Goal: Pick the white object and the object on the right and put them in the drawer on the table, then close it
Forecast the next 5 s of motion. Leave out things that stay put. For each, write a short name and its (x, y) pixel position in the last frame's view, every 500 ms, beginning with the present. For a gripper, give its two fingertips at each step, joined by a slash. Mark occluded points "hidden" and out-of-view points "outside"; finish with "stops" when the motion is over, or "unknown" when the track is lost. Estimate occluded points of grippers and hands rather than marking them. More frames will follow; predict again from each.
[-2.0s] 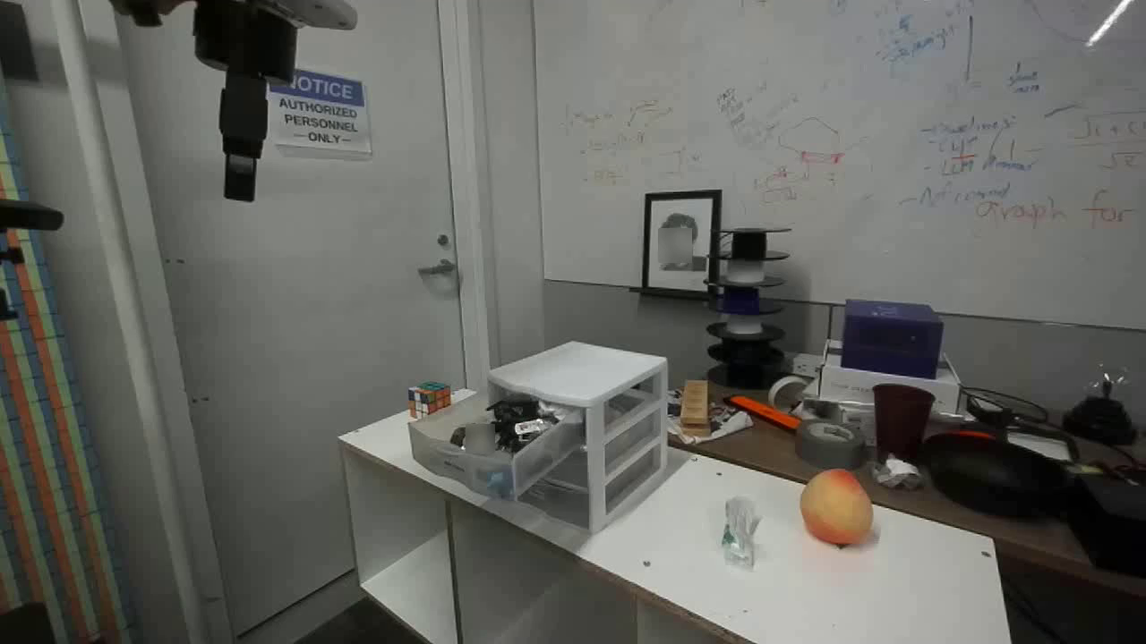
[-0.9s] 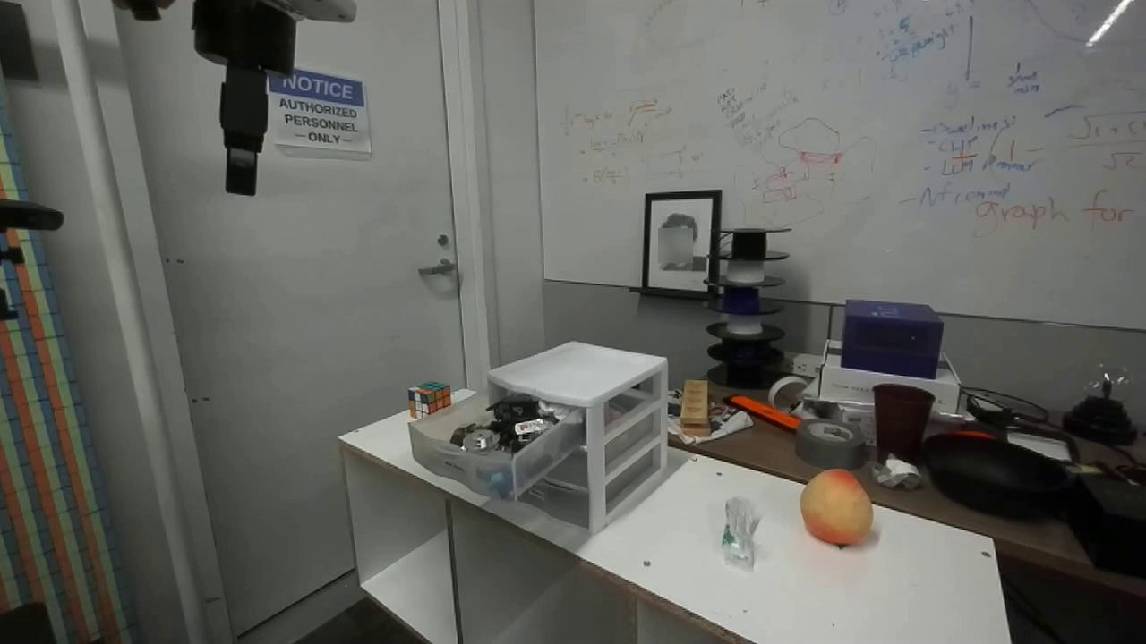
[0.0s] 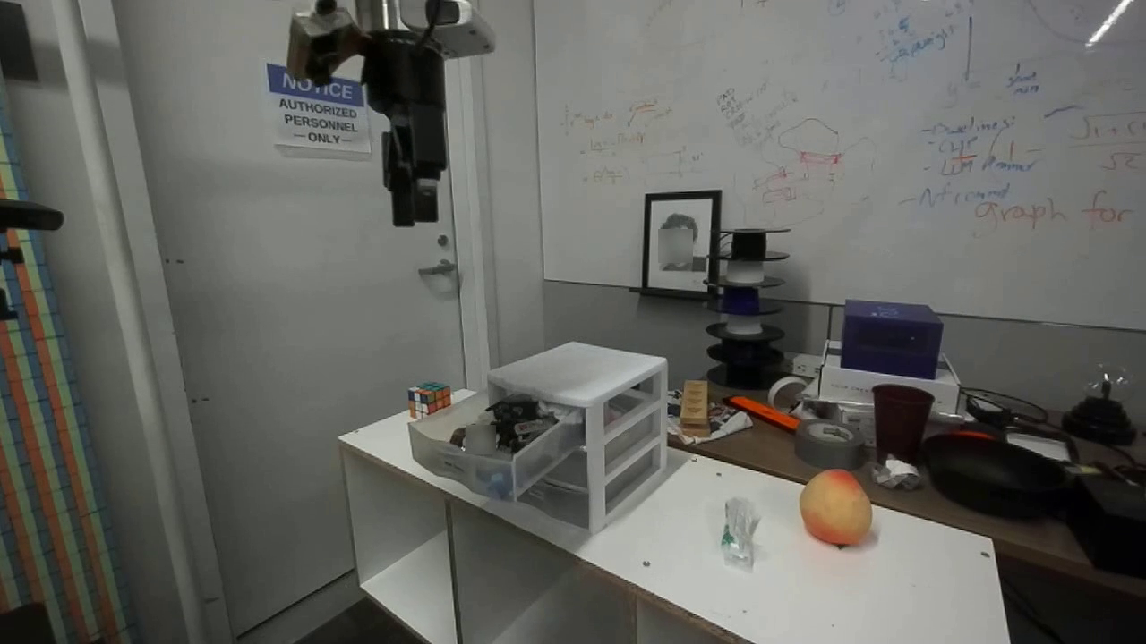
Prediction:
gripper: (426, 220)/(405, 226) (483, 289)/(451, 288) (489, 322)/(454, 322) (513, 332)/(479, 331) (513, 329)/(479, 329) (513, 329)/(479, 329) (515, 337)/(483, 335) (490, 368)/(461, 366) (482, 397)/(454, 393) (481, 424)/(455, 417) (490, 444)/(466, 436)

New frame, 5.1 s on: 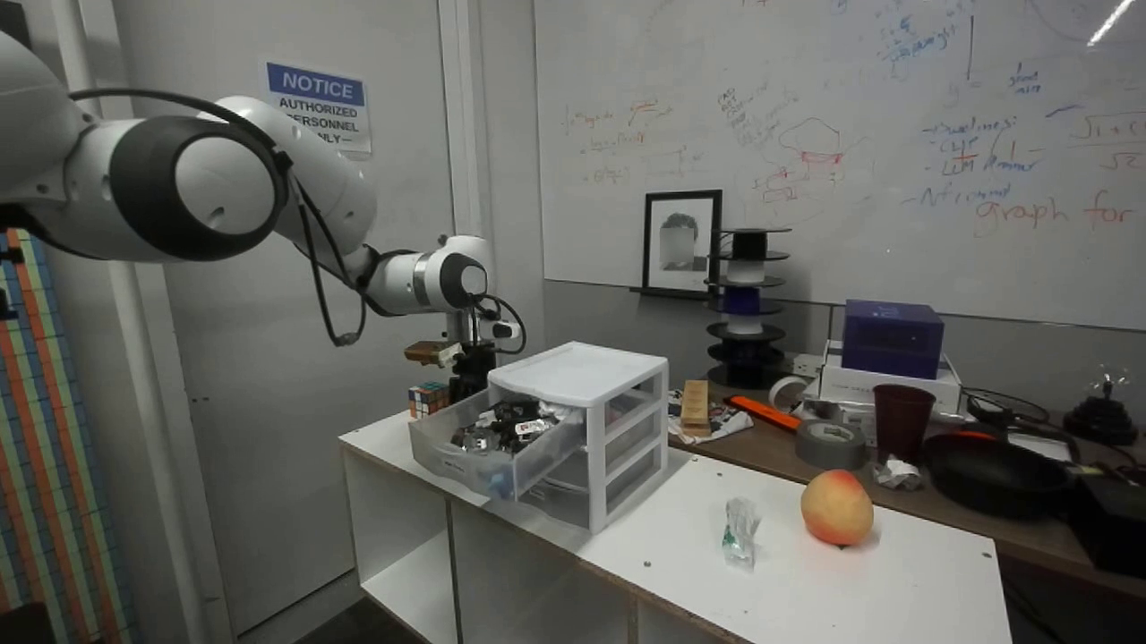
flat whitish translucent packet: hidden hidden hidden (453, 343) (440, 338) (419, 331) (414, 334) (404, 340) (392, 335) (428, 379) (457, 402)
gripper: (490, 443)/(468, 436) (481, 433)/(474, 431) (474, 420)/(468, 418) (468, 364)/(463, 363) (450, 336)/(445, 336) (429, 333)/(424, 335) (427, 336)/(422, 337) (417, 343)/(413, 345) (403, 334)/(400, 336) (443, 389)/(443, 388) (468, 412)/(470, 407)

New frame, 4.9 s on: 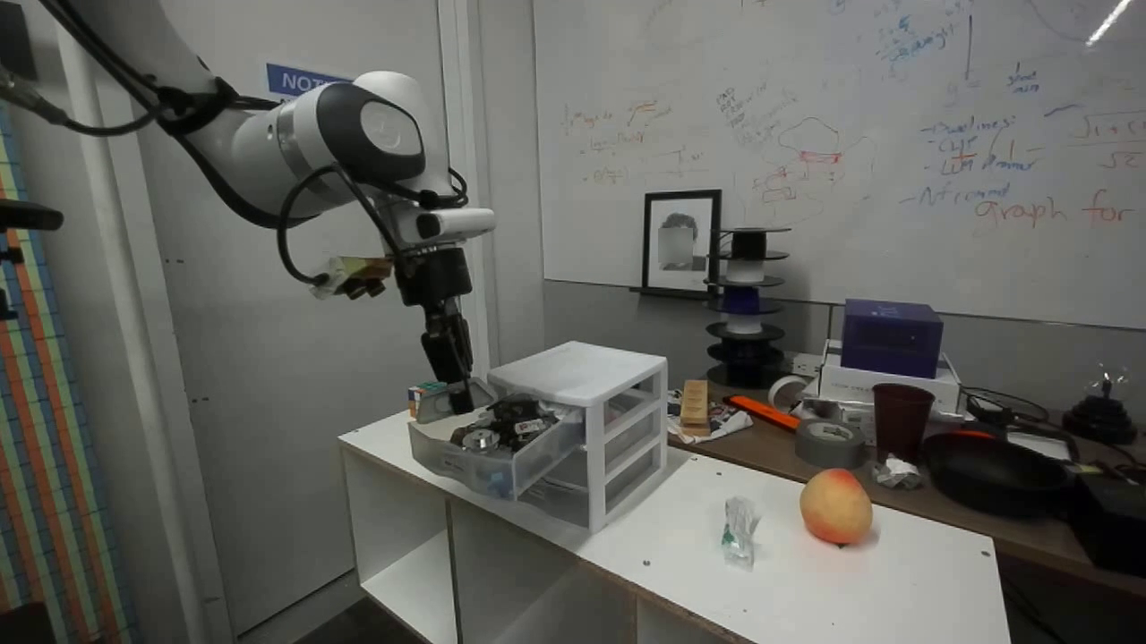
flat whitish translucent packet: (455, 399) (470, 419) (477, 429) stops
gripper: (466, 413)/(468, 408) (478, 433)/(482, 427) (500, 441)/(506, 432) (481, 408)/(493, 385) (463, 376)/(467, 355) (431, 349)/(412, 334) (394, 348)/(367, 338) (402, 357)/(375, 347) (481, 321)/(450, 313) (594, 344)/(550, 330) (716, 424)/(643, 402)

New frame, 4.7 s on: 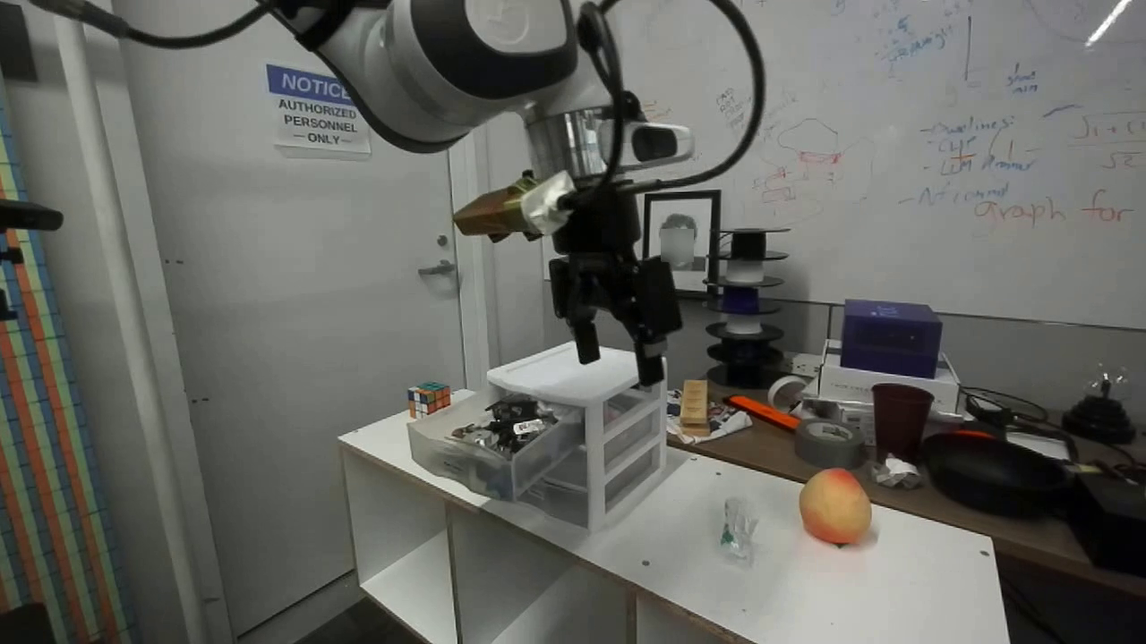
crumpled clear and green wrapper: (740, 533) (740, 533) (740, 533) (740, 533) (739, 533) (734, 531) (729, 529) (723, 517) (700, 449) (626, 362) (518, 332)
gripper: (652, 383)/(592, 365) (760, 449)/(682, 426) (776, 502)/(703, 481) (790, 526)/(716, 510) (799, 540)/(727, 520) (779, 553)/(722, 530) (756, 538)/(737, 531) (742, 535)/(729, 530) (726, 461)/(714, 456) (659, 361)/(649, 361) (525, 335)/(517, 336)

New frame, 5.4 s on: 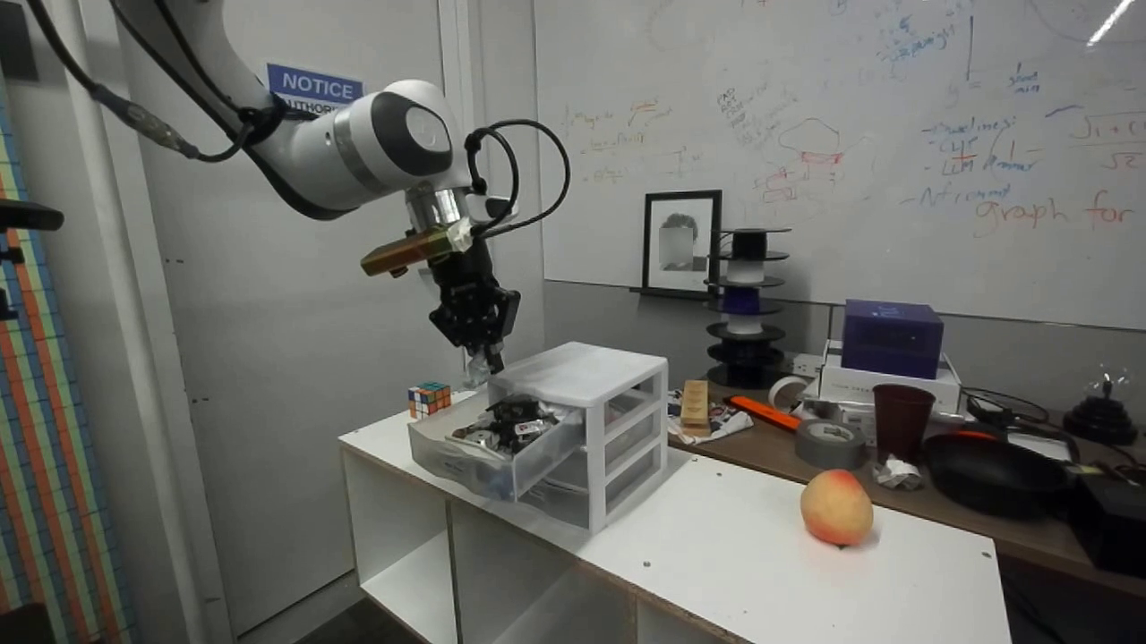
crumpled clear and green wrapper: (476, 368) (474, 378) (477, 398) (486, 412) (497, 423) stops
gripper: (498, 371)/(490, 373) (497, 376)/(488, 378) (489, 404)/(483, 406) (516, 402)/(494, 409) (515, 379)/(461, 398) (437, 372)/(379, 386) (382, 368)/(331, 379) (344, 422)/(306, 424) (383, 459)/(338, 444) (407, 488)/(359, 458) (437, 469)/(417, 459)

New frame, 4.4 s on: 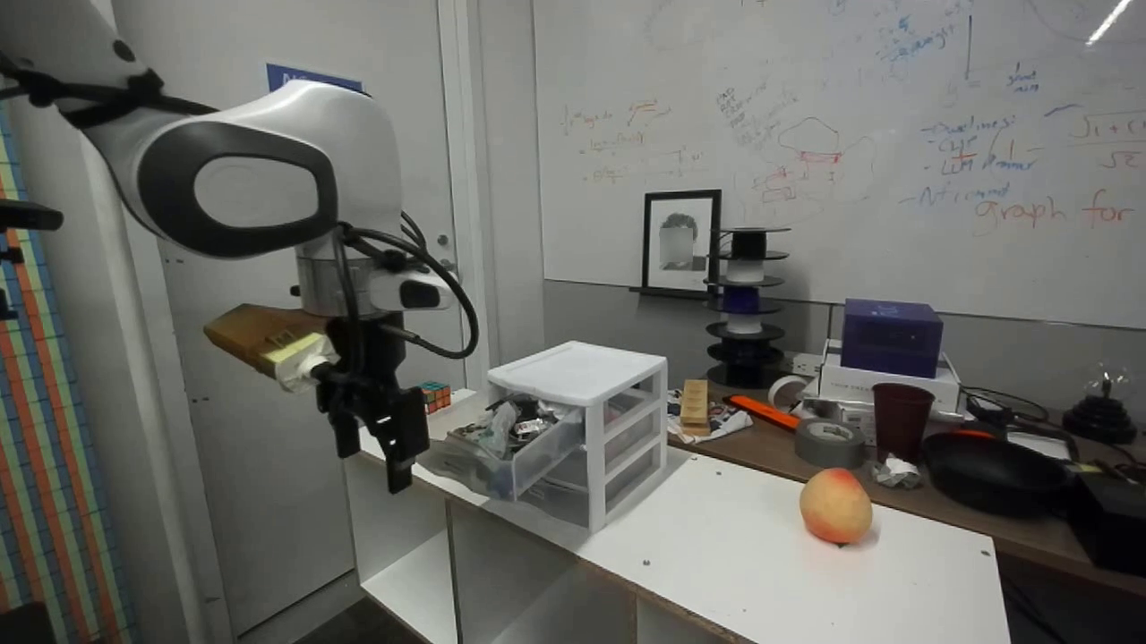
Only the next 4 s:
crumpled clear and green wrapper: (500, 426) (503, 426) (507, 426) (517, 421) (530, 411) hidden hidden hidden hidden
translucent plastic drawer: (500, 444) (503, 444) (507, 444) (522, 434) (547, 412) (564, 403) (575, 397) stops
gripper: (399, 487)/(350, 457) (434, 470)/(408, 456) (442, 477)/(437, 475) (461, 478)/(455, 477) (533, 425)/(528, 425) (544, 424)/(539, 424) (554, 419)/(549, 419) (565, 425)/(561, 426) (502, 413)/(499, 413)

